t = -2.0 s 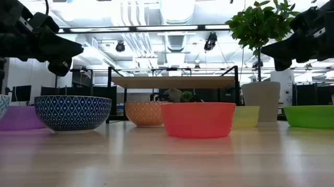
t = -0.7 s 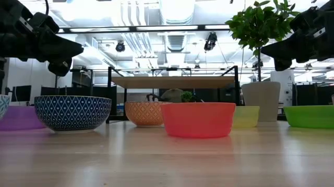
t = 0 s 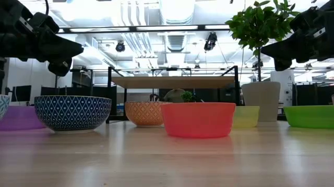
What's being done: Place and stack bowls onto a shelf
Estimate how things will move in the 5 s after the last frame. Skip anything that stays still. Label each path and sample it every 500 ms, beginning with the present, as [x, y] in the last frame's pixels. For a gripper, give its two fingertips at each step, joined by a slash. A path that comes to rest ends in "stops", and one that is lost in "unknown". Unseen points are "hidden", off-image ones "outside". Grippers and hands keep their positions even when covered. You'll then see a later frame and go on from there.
robot's left gripper: [82, 51]/[80, 49] [82, 51]/[80, 49] [82, 51]/[80, 49] [82, 26]/[80, 24] outside [81, 18]/[81, 17] [75, 4]/[76, 3] [74, 2]/[75, 1] outside stops
robot's right gripper: [260, 63]/[260, 63] [260, 63]/[260, 63] [260, 63]/[260, 63] [259, 55]/[259, 55] [250, 32]/[250, 32] [218, 32]/[218, 32] [182, 49]/[182, 49] [141, 55]/[141, 55] [112, 70]/[112, 70] [91, 78]/[92, 79] [83, 90]/[85, 90]

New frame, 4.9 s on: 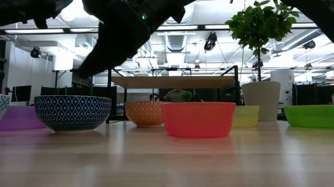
blue patterned bowl: [73, 113] [77, 111] [85, 108] [94, 104] [111, 45] [146, 54] [152, 63] [153, 66] [152, 68] [150, 69] [148, 69]
robot's right gripper: [81, 80]/[82, 81] [81, 113]/[82, 113] [85, 123]/[85, 122] [86, 99]/[86, 99] [108, 33]/[108, 33] [142, 60]/[143, 60] [147, 65]/[147, 65] [146, 68]/[147, 67] [145, 67]/[147, 66] [144, 48]/[147, 48] [168, 63]/[168, 64]

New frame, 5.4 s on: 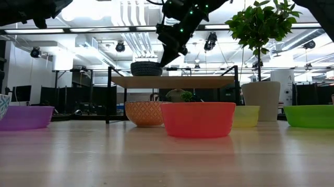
yellow plastic bowl: [235, 117] [235, 117] [235, 117] [235, 117] [235, 117] [232, 116] [216, 109] [180, 90] [195, 109] [201, 117] [202, 117]
red plastic bowl: [198, 120] [198, 120] [198, 120] [198, 120] [198, 120] [198, 120] [198, 120] [199, 120] [206, 121] stops
robot's right gripper: [160, 68]/[161, 68] [160, 67]/[161, 67] [169, 62]/[169, 62] [186, 79]/[195, 82] [201, 106]/[212, 106] [204, 118]/[208, 118] [195, 107]/[196, 107] [159, 53]/[159, 53] [161, 42]/[161, 43] [191, 91]/[198, 94] [175, 109]/[184, 111]

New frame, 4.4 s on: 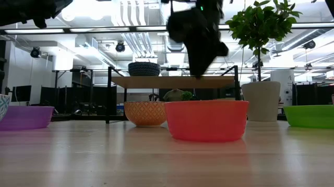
yellow plastic bowl: [201, 117] [202, 117] [203, 117] [197, 93] [186, 53] [185, 40] [195, 61] [196, 70] [193, 71] stops
robot's right gripper: [191, 83]/[196, 85] [177, 104]/[186, 107] [178, 126]/[184, 126] [189, 109]/[189, 109] [166, 38]/[166, 38] [180, 45]/[180, 45] [189, 67]/[189, 67] [190, 77]/[190, 77] [184, 75]/[186, 75] [178, 59]/[181, 60] [172, 12]/[172, 16]

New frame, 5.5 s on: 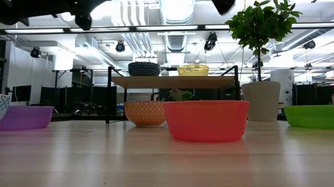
orange patterned bowl: [148, 114] [148, 114] [148, 114] [148, 114] [148, 114] [148, 114] [143, 100] [151, 54] [151, 26] [146, 42] [141, 56]
robot's left gripper: outside [135, 16]/[134, 14] [141, 57]/[140, 56] [141, 92]/[141, 93] [144, 88]/[145, 91] [141, 109]/[141, 114] [140, 113]/[140, 113] [149, 53]/[149, 53] [148, 27]/[148, 27] [142, 42]/[142, 42] [141, 56]/[141, 56]
robot's right gripper: outside [227, 17]/[224, 20] [235, 15]/[232, 19] [235, 22]/[232, 24] [236, 25]/[233, 28] stops

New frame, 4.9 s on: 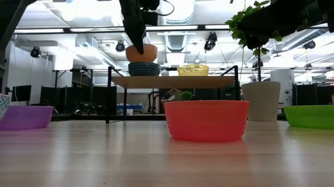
orange patterned bowl: [141, 54] [142, 59] [143, 60] [143, 60] [143, 60] [143, 61] [143, 61] stops
robot's left gripper: [140, 54]/[140, 54] [143, 60]/[143, 60] [144, 60]/[144, 60] [154, 43]/[155, 42] [157, 45]/[157, 45] [150, 46]/[150, 46] [151, 51]/[151, 51] [152, 49]/[152, 49] [146, 19]/[146, 19] [125, 20]/[125, 20] [107, 20]/[107, 20]
robot's right gripper: [236, 26]/[233, 28] [236, 26]/[233, 28] [236, 26]/[233, 28] [236, 26]/[233, 28] [236, 25]/[233, 28] [235, 24]/[232, 27] [235, 24]/[232, 27] [235, 25]/[232, 27] [232, 28]/[230, 32] [221, 21]/[220, 25] [205, 40]/[205, 42]

